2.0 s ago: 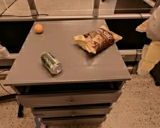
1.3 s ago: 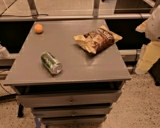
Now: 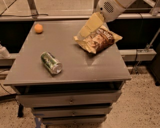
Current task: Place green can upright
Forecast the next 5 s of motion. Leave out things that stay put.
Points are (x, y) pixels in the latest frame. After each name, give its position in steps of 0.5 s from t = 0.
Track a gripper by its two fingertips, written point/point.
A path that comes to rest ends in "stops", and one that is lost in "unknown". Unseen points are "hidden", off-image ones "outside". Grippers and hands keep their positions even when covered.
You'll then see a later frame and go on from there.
robot gripper: (79, 39)/(98, 17) (79, 37)/(99, 18) (70, 30)/(92, 20) (53, 26)/(81, 23) (37, 32)/(69, 26) (25, 40)/(60, 31) (22, 53)/(56, 40) (25, 57)/(59, 43) (28, 61)/(61, 46) (30, 64)/(62, 49) (30, 64)/(63, 48)

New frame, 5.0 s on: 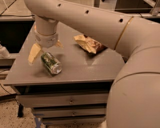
green can: (51, 63) (52, 63) (53, 62) (54, 62) (55, 61) (59, 54) (64, 51) (60, 40) (56, 28) (56, 26) (53, 24)
robot gripper: (30, 64)/(63, 48) (36, 64)/(62, 50) (41, 64)/(61, 53) (45, 64)/(60, 54) (46, 63)/(60, 53) (50, 54)/(65, 47) (55, 49)/(69, 44) (52, 36)/(64, 32) (49, 22)/(58, 20) (49, 20)/(57, 18) (45, 19)/(52, 16)

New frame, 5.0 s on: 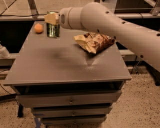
green can: (53, 24) (48, 26) (45, 30) (43, 33) (41, 35) (40, 36) (40, 38) (41, 38) (42, 39) (42, 40) (42, 40)
robot gripper: (45, 19)/(52, 16) (39, 21)/(47, 18) (36, 26)/(44, 21) (35, 31)/(43, 24) (33, 32)/(42, 25) (32, 34)/(42, 26) (32, 35)/(43, 27) (33, 36)/(44, 28) (33, 37)/(44, 29) (30, 42)/(53, 26) (32, 41)/(58, 24)

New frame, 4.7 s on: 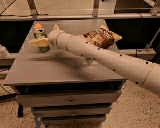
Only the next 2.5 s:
robot gripper: (29, 43)/(56, 25) (34, 40)/(59, 23) (38, 37)/(63, 21) (42, 33)/(64, 18) (45, 27)/(63, 12) (48, 21)/(61, 7)

